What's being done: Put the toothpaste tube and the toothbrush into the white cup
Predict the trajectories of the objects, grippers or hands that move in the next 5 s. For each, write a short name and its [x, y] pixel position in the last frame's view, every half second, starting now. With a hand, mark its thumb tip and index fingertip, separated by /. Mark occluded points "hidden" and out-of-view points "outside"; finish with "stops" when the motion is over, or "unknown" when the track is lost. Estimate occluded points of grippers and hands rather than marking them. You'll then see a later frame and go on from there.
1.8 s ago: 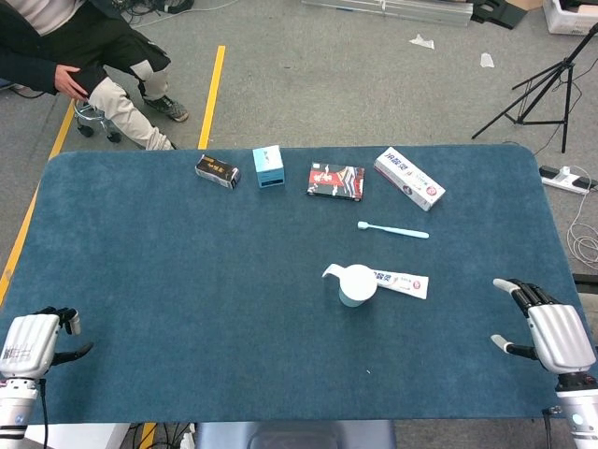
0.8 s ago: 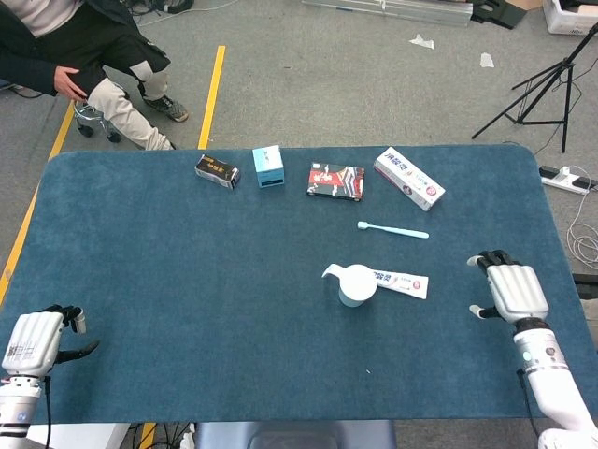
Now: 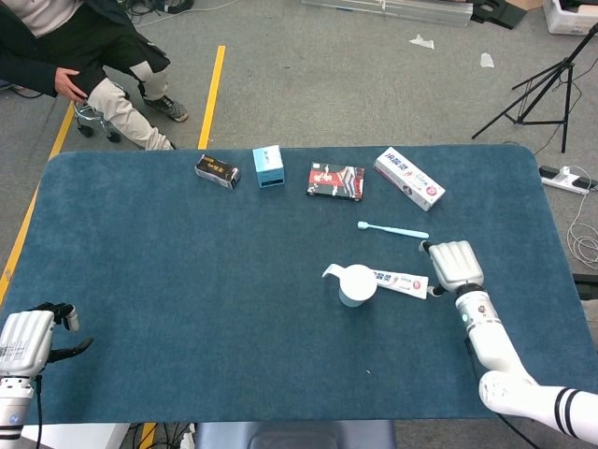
white toothpaste tube: [393, 282] [393, 282] [393, 282] [393, 281] [393, 280] [393, 279] [392, 277] [387, 265] [382, 250] [376, 238] [367, 236]
right robot hand: [430, 290]/[421, 249] [419, 294]/[406, 245] [404, 296]/[395, 259] [388, 290]/[382, 264] [382, 290]/[378, 267] [380, 289]/[376, 268] [381, 285]/[379, 266] [383, 273]/[382, 253] [377, 254]/[377, 234] [368, 238]/[369, 219] [360, 236]/[360, 216]

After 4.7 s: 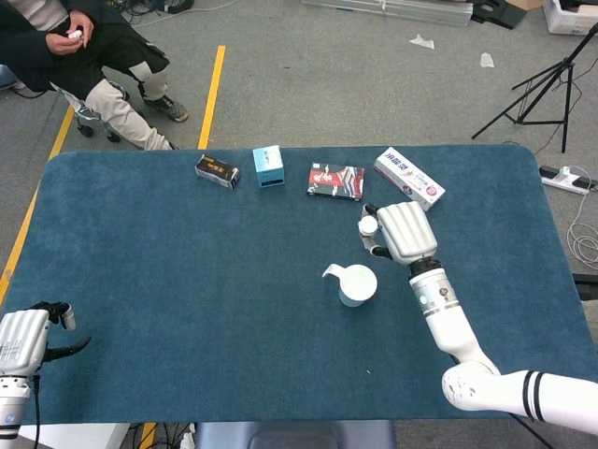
white toothpaste tube: [372, 237] [363, 235] [356, 243] [355, 251] [358, 259] [363, 268] [364, 275] [368, 283] [368, 285] [366, 287] [356, 289]
right robot hand: [363, 236]/[364, 217] [357, 236]/[358, 215] [352, 247]/[352, 227] [351, 257]/[352, 235] [355, 266]/[356, 244] [362, 275]/[361, 254] [363, 283]/[362, 261] [368, 288]/[366, 268] [369, 291]/[367, 272] [368, 293]/[365, 275] [366, 296]/[359, 268]

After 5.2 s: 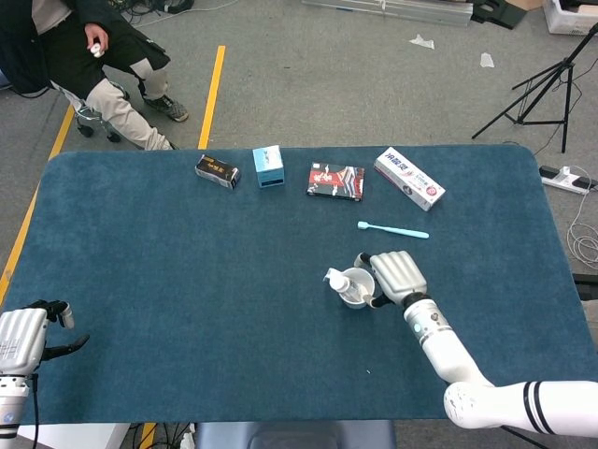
right robot hand: [365, 297]/[357, 265] [369, 294]/[360, 258] [397, 266]/[391, 230] [414, 253]/[410, 225] [414, 248]/[413, 225] [403, 241]/[402, 224] [396, 237]/[392, 223] [396, 236]/[393, 225] [396, 238]/[395, 229] stops

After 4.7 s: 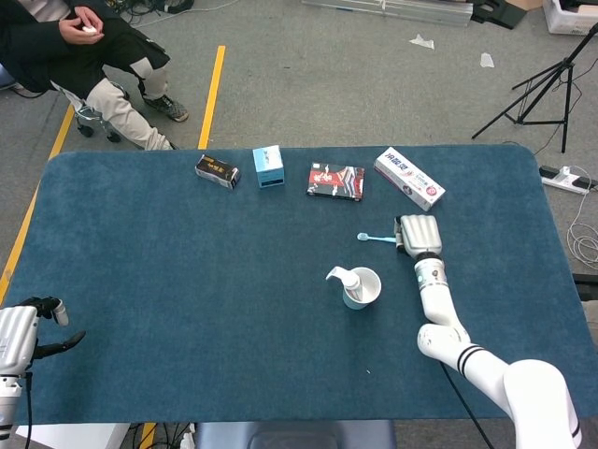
right robot hand: [399, 241]/[397, 233] [396, 242]/[394, 234] [396, 242]/[394, 233] [397, 241]/[396, 232] [398, 242]/[396, 232] [393, 250]/[392, 229] [392, 247]/[392, 231] [392, 246]/[392, 235] [392, 245]/[392, 237] [392, 243]/[393, 234] [386, 234]/[387, 224]

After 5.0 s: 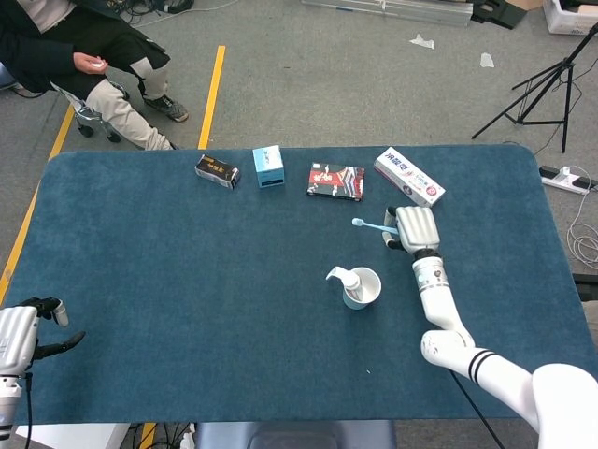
light blue toothbrush: [387, 229] [379, 230] [371, 235] [366, 247] [357, 253] [348, 261] [351, 262] [353, 263] [360, 262] [367, 261] [371, 261]
right robot hand: [386, 234]/[387, 224] [378, 235]/[379, 226] [370, 239]/[370, 230] [365, 252]/[365, 242] [356, 257]/[356, 248] [345, 263]/[345, 255] [349, 266]/[348, 258] [353, 267]/[350, 259] [360, 266]/[357, 258] [367, 264]/[365, 255] [371, 264]/[371, 253]

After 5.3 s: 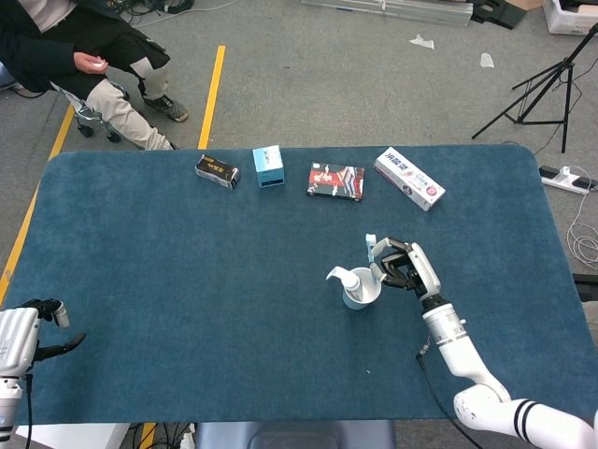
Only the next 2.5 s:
light blue toothbrush: [372, 262] [368, 279] [362, 274] stops
right robot hand: [373, 266]/[373, 254] [369, 275]/[369, 261] [370, 282]/[372, 259] [393, 291]/[390, 260] [453, 306]/[446, 272] [496, 316]/[489, 280]

